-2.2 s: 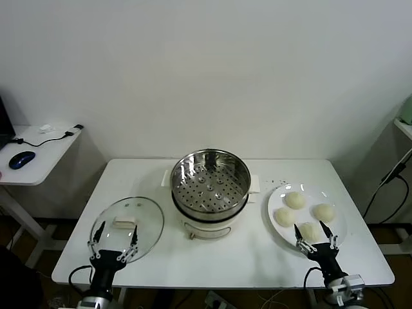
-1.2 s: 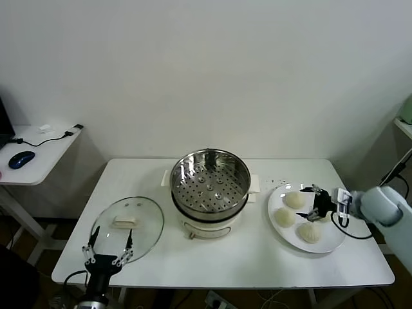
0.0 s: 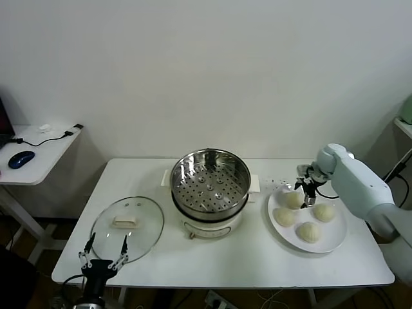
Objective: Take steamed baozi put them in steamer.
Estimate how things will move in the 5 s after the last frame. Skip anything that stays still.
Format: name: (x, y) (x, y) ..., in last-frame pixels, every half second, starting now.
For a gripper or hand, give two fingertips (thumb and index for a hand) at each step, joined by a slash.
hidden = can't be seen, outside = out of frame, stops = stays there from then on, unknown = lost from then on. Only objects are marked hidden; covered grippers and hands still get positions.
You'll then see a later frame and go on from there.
white baozi: (295, 200) (295, 196) (294, 192) (267, 166) (238, 144) (228, 156) (218, 167) (215, 171) stops
human hand on the right: outside outside (4, 152)/(8, 145) (6, 153)/(17, 147) (9, 154)/(26, 149) (10, 154)/(27, 148) (11, 153)/(28, 147) (11, 152)/(29, 147) (12, 152)/(30, 147) (10, 153)/(27, 147) (8, 153)/(25, 148)
robot's left gripper: (94, 233)/(124, 235) (93, 235)/(123, 237) (90, 237)/(121, 239) (91, 238)/(122, 240) (92, 243)/(123, 245) (91, 244)/(122, 246) (92, 245)/(122, 247) (92, 245)/(122, 247) (93, 244)/(124, 247) (94, 244)/(124, 247) (92, 247)/(123, 250)
robot's right gripper: (297, 190)/(302, 209) (295, 193)/(298, 207) (295, 184)/(299, 197) (267, 140)/(279, 151) (215, 143)/(231, 147) (207, 163)/(222, 163) (207, 170)/(223, 170) (204, 162)/(227, 163) (224, 141)/(245, 153) (283, 157)/(290, 180) (298, 190)/(303, 212)

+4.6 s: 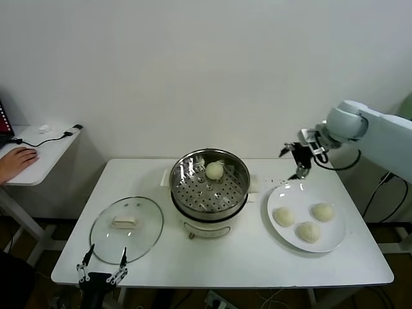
white baozi: (285, 217) (285, 217) (285, 217) (284, 217) (284, 215) (286, 209) (262, 164) (223, 152) (197, 170) (192, 183) (191, 186)
robot's left gripper: (93, 245)/(124, 248) (92, 248)/(123, 251) (91, 252)/(122, 254) (90, 254)/(121, 256) (90, 254)/(121, 257) (88, 256)/(119, 259) (97, 252)/(128, 256) (105, 248)/(135, 252) stops
robot's right gripper: (289, 166)/(296, 189) (297, 194)/(303, 215) (290, 206)/(295, 227) (286, 207)/(290, 227) (287, 209)/(289, 223) (289, 198)/(291, 211) (267, 149)/(267, 162) (216, 145)/(216, 159) (197, 169)/(198, 182) (195, 178)/(195, 193) (198, 170)/(198, 190)

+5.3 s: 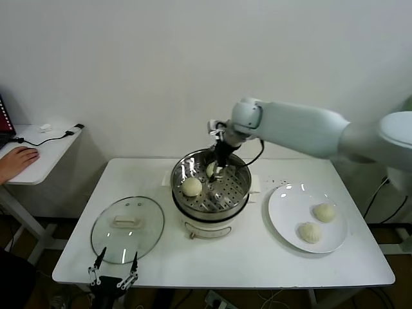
white baozi: (310, 232) (310, 232) (310, 232) (310, 232) (310, 232) (306, 223) (287, 181) (245, 160) (213, 194) (209, 204) (209, 204)
human hand on the right: (10, 153)/(28, 147) (9, 153)/(26, 148) (9, 153)/(26, 148) (9, 153)/(26, 148) (9, 153)/(26, 148) (9, 153)/(25, 148) (8, 154)/(23, 148) (7, 153)/(23, 147) (7, 153)/(24, 147) (7, 153)/(23, 147) (4, 154)/(18, 149)
robot's left gripper: (105, 248)/(135, 252) (104, 249)/(134, 253) (100, 253)/(130, 257) (98, 257)/(128, 261) (98, 259)/(128, 262) (97, 259)/(127, 263) (98, 260)/(128, 264) (99, 262)/(129, 266) (96, 266)/(126, 270) stops
robot's right gripper: (219, 159)/(220, 180) (283, 174)/(288, 197) (314, 206)/(320, 230) (312, 219)/(318, 242) (311, 225)/(316, 241) (312, 223)/(316, 237) (289, 170)/(300, 182) (232, 159)/(249, 164) (204, 193)/(221, 194) (200, 205)/(219, 205) (199, 191)/(224, 194)

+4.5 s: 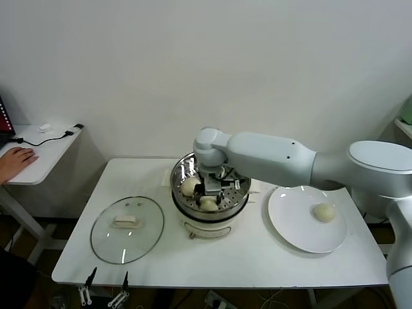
white baozi: (324, 212) (324, 212) (324, 212) (324, 212) (324, 212) (324, 212) (323, 209) (320, 200) (289, 186) (251, 171) (227, 174)
human hand on the right: (7, 153)/(23, 147) (4, 154)/(18, 149) (2, 155)/(14, 150) stops
robot's left gripper: (95, 268)/(126, 271) (97, 268)/(127, 272) (100, 265)/(130, 269) (98, 267)/(128, 271) (98, 267)/(128, 271) (98, 268)/(128, 272) (98, 267)/(129, 272) (99, 267)/(129, 271) (107, 265)/(137, 270) (111, 261)/(141, 267) (109, 260)/(138, 266)
robot's right gripper: (200, 205)/(219, 205) (199, 191)/(224, 194) (248, 152)/(265, 170) (305, 174)/(312, 196) (323, 195)/(329, 215) (325, 204)/(331, 224) (325, 206)/(329, 220) (324, 197)/(326, 209) (286, 154)/(287, 167) (245, 149)/(246, 162) (231, 170)/(233, 183)

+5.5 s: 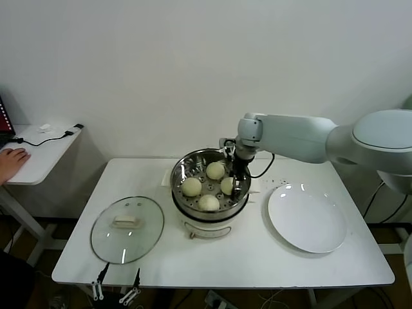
glass lid with white handle: (127, 230) (127, 230) (127, 230) (127, 230) (127, 230) (127, 230) (127, 230) (127, 230) (127, 230) (125, 227) (117, 218)
human hand on the right: (1, 154)/(12, 149) (1, 154)/(13, 149) (1, 154)/(13, 148) (1, 154)/(12, 148) (1, 153)/(13, 147) (1, 154)/(13, 148) (1, 154)/(13, 149) (1, 154)/(12, 149) (1, 154)/(12, 149) (3, 154)/(14, 149) (10, 153)/(24, 146)
robot's left gripper: (108, 263)/(138, 268) (109, 261)/(138, 267) (107, 256)/(137, 261) (104, 247)/(134, 253) (94, 236)/(123, 245) (100, 226)/(112, 243) (113, 217)/(118, 233) (120, 209)/(123, 224) (123, 202)/(127, 216) (125, 205)/(127, 210) (118, 202)/(119, 204)
robot's right gripper: (233, 179)/(234, 194) (231, 170)/(232, 189) (237, 145)/(237, 166) (246, 141)/(235, 160) (273, 145)/(255, 158) (309, 172)/(288, 179) (325, 188)/(303, 193) (327, 195)/(305, 200) (328, 199)/(306, 204) (332, 202)/(309, 207) (338, 199)/(315, 204)

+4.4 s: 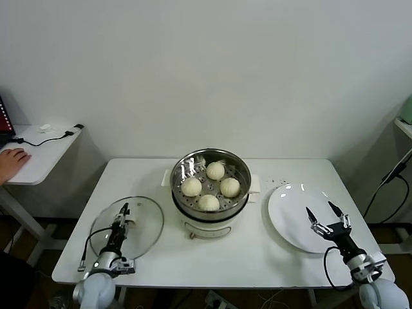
glass lid with white handle: (126, 229) (119, 220) (111, 210) (125, 198) (171, 183) (205, 178) (212, 180) stops
human hand on the right: (1, 154)/(12, 149) (9, 153)/(22, 147) (16, 151)/(32, 145) (21, 150)/(36, 142) (26, 151)/(41, 143) stops
human hand on the left: outside outside (14, 160)/(19, 151) (16, 160)/(23, 150) (19, 160)/(27, 151) stops
robot's left gripper: (125, 204)/(127, 211) (121, 204)/(122, 206) (107, 190)/(108, 191) (124, 173)/(125, 174) (169, 158)/(169, 160) (201, 152)/(202, 154) (211, 154)/(211, 156) (209, 157)/(209, 159) (210, 157)/(211, 159) (211, 155)/(211, 162) (210, 152)/(210, 171)
robot's right gripper: (330, 202)/(307, 207) (337, 200)/(314, 205) (337, 196)/(314, 201) (335, 193)/(312, 199) (340, 195)/(317, 200) (344, 195)/(320, 200) (344, 197)/(321, 201) stops

